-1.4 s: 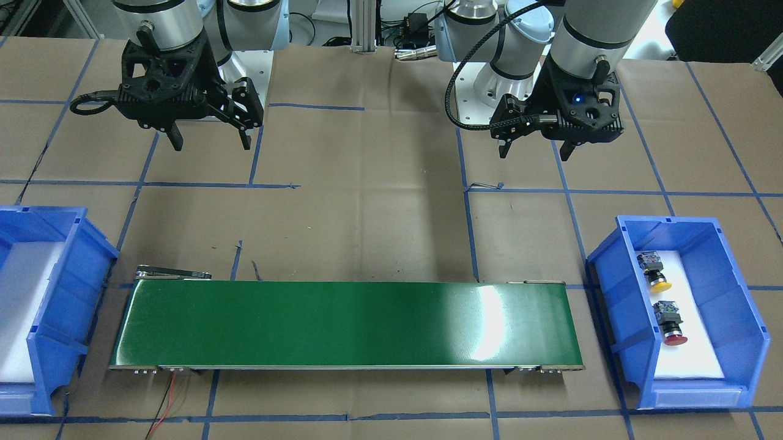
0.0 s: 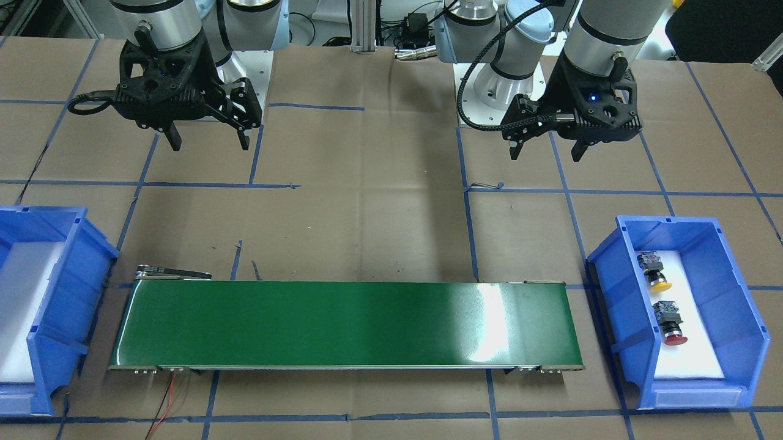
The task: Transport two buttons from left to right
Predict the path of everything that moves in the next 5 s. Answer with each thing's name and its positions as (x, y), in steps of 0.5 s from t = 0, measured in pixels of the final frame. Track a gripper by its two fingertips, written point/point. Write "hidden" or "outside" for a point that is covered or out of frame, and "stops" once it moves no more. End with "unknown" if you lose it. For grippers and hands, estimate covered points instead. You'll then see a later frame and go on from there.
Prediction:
yellow push button: (655, 271) (655, 271) (655, 271) (655, 271) (655, 271) (655, 271) (655, 271) (659, 272) (668, 273) (709, 260) (686, 267)
robot's left gripper: (573, 159)/(517, 157) (640, 168)/(586, 169) (706, 185)/(654, 184) (724, 223)/(675, 221) (711, 256)/(666, 254) (690, 265)/(648, 263) (673, 268)/(633, 267) (667, 271)/(630, 270) (665, 274)/(647, 274) (703, 262)/(684, 262) (709, 264)/(687, 262)

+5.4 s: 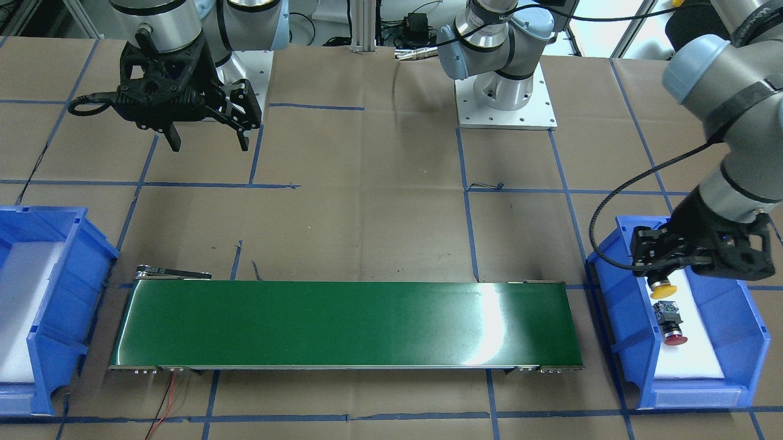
yellow push button: (657, 276) (601, 296) (546, 316) (509, 327) (497, 326) (485, 325) (473, 325) (462, 325) (451, 325) (439, 325) (428, 325)
robot's left gripper: (642, 275)/(619, 273) (558, 287)/(536, 285) (525, 316)/(504, 314) (514, 324)/(492, 322) (534, 321)/(481, 314) (564, 302)/(506, 294) (647, 302)/(589, 296) (731, 294)/(676, 289) (734, 299)/(684, 294) (714, 310)/(667, 307) (695, 320)/(651, 317)

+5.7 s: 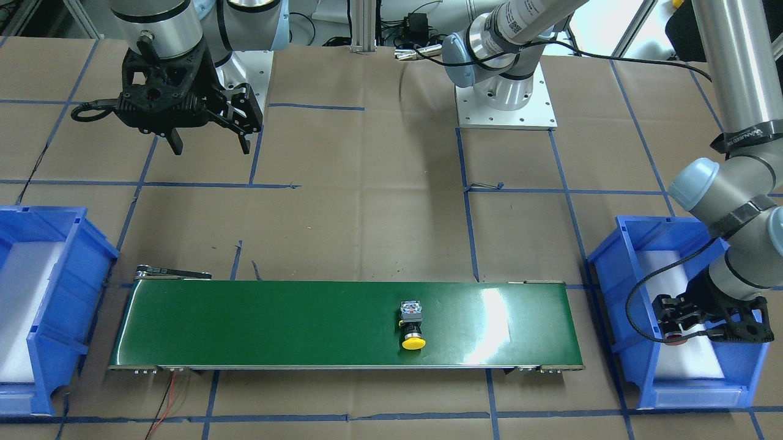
yellow push button: (412, 325) (397, 325) (385, 325) (373, 325) (361, 325) (348, 325) (335, 325) (323, 325) (310, 325) (298, 325) (286, 325)
red push button: (669, 323) (689, 320) (700, 294) (700, 271) (653, 272) (608, 283) (563, 298) (536, 309) (532, 314) (529, 319) (522, 321)
robot's left gripper: (683, 327)/(656, 326) (698, 325)/(678, 324) (719, 293)/(698, 292) (713, 274)/(691, 273) (664, 273)/(642, 275) (590, 282)/(570, 285) (551, 297)/(529, 297) (549, 314)/(528, 314) (544, 322)/(524, 321) (544, 321)/(522, 321) (564, 318)/(520, 319)
robot's right gripper: (245, 151)/(184, 152) (245, 151)/(184, 152) (246, 151)/(184, 152) (246, 152)/(185, 153) (246, 152)/(185, 153) (247, 156)/(186, 157) (257, 167)/(196, 170) (260, 225)/(201, 226) (245, 256)/(189, 254) (244, 271)/(191, 269) (250, 273)/(199, 271)

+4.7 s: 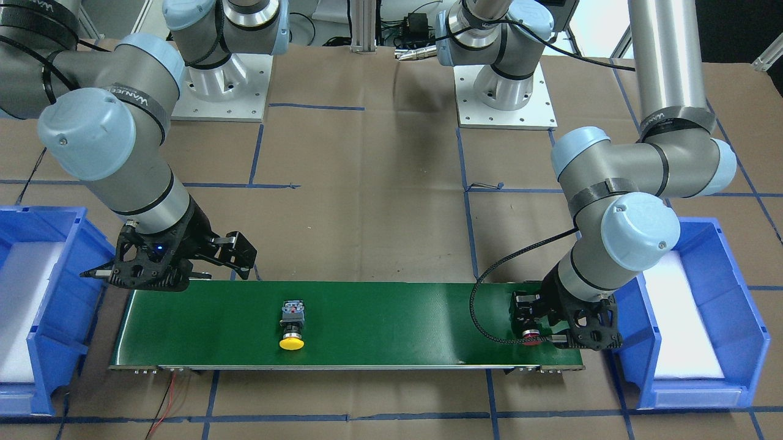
yellow push button: (292, 325) (282, 325) (271, 325) (259, 325) (244, 325) (228, 326) (215, 331) (160, 331) (104, 319) (63, 300) (21, 282)
red push button: (527, 321) (517, 321) (507, 321) (496, 320) (482, 320) (468, 320) (456, 320) (445, 320) (434, 320) (422, 320) (410, 320)
robot's left gripper: (547, 321)/(521, 321) (576, 310)/(526, 312) (573, 260)/(519, 262) (560, 204)/(504, 204) (565, 177)/(511, 178) stops
robot's right gripper: (245, 273)/(194, 270) (255, 276)/(206, 273) (255, 292)/(206, 290) (247, 305)/(196, 301) (252, 306)/(203, 302) (256, 312)/(210, 309) (238, 317)/(216, 316) (174, 319)/(149, 318) (16, 298)/outside (6, 274)/outside (39, 267)/(16, 267)

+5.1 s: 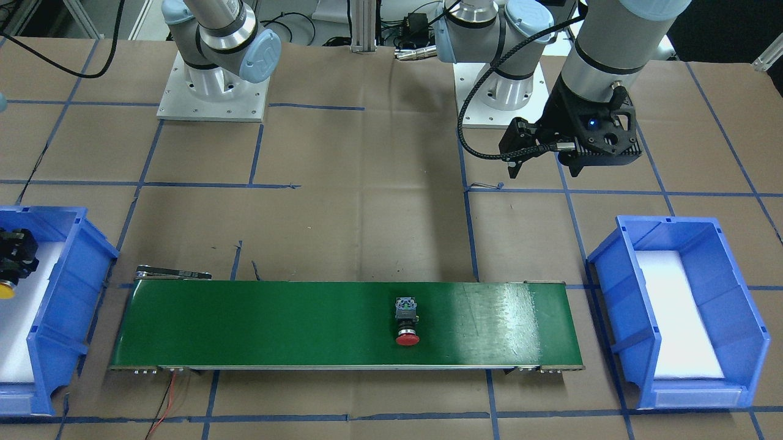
yellow push button: (9, 276) (31, 275) (37, 275) stops
red push button: (406, 320) (389, 320) (375, 320) (362, 320) (350, 320) (338, 320) (325, 320) (313, 320) (300, 320) (287, 320) (274, 320)
robot's right gripper: (47, 266)/(25, 267) (57, 267)/(37, 267) (62, 266)/(35, 267) (58, 267)/(17, 267) (11, 265)/outside (17, 227)/outside (123, 208)/(59, 204) (191, 210)/(125, 213) (191, 220)/(125, 221) (200, 239)/(137, 241) (213, 276)/(154, 280)

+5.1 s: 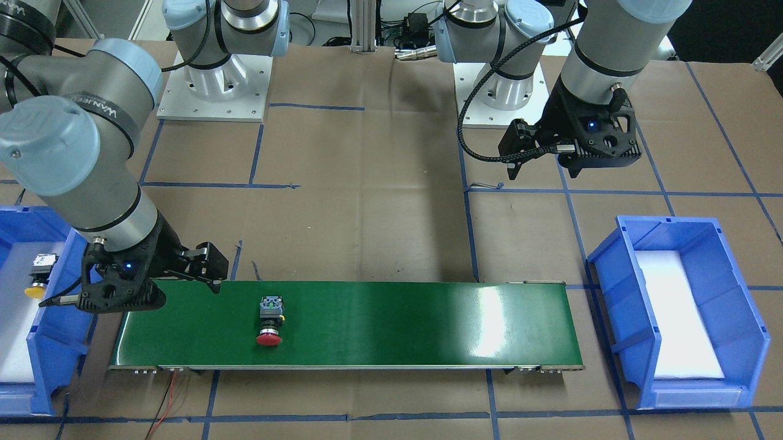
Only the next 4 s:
red push button: (270, 320) (258, 320) (245, 321) (232, 321) (220, 321) (174, 319) (82, 315) (2, 310) hidden
robot's right gripper: (217, 286)/(158, 290) (226, 302)/(172, 307) (237, 304)/(184, 309) (244, 308)/(194, 313) (251, 312)/(204, 317) (227, 315)/(204, 317) (174, 317)/(149, 318) (12, 310)/outside outside

